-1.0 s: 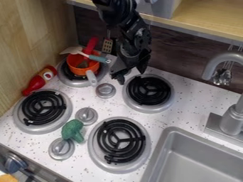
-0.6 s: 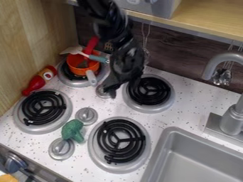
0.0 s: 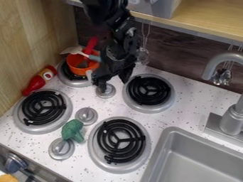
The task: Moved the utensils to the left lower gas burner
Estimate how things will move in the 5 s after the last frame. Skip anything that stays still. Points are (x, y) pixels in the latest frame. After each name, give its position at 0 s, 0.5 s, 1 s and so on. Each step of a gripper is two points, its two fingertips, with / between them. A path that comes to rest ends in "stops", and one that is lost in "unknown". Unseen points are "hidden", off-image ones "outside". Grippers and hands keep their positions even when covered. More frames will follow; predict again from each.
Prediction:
orange pot with gray handle: (84, 65) (84, 65) (84, 65) (84, 66) (83, 68) (81, 73) (79, 77) (72, 77) (69, 92) (60, 101) (56, 102)
white spatula with teal handle: (84, 54) (84, 54) (84, 54) (84, 54) (80, 56) (72, 62) (63, 68) (53, 73) (48, 92) (41, 102) (37, 104)
metal spoon with red handle: (88, 53) (88, 53) hidden hidden (87, 55) (82, 60) (74, 64) (60, 66) (55, 81) (45, 91) (41, 92)
black robot gripper: (103, 92)/(125, 83) (86, 87)/(108, 79) (81, 90)/(101, 84) (85, 91)/(99, 86) (91, 93)/(100, 88) (97, 97)/(104, 90) (101, 99)/(107, 90) (96, 98)/(103, 90) (98, 108)/(104, 99) (91, 111)/(96, 103) (86, 109)/(91, 101)

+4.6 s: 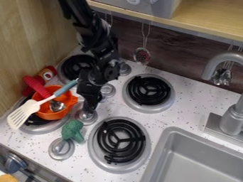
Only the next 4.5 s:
orange pot with gray handle: (58, 102) (56, 102) (53, 101) (51, 100) stops
white spatula with teal handle: (39, 104) (36, 104) (33, 104) (31, 104) stops
metal spoon with red handle: (43, 93) (41, 92) (38, 91) (36, 91) stops
black robot gripper: (90, 112)/(95, 103) (85, 109)/(90, 100) (80, 106)/(85, 97) (78, 101)/(84, 91) (85, 91)/(97, 77) (90, 85)/(109, 74) (99, 93)/(124, 87) (114, 103)/(142, 100) (116, 106)/(144, 103) (116, 106)/(144, 103)

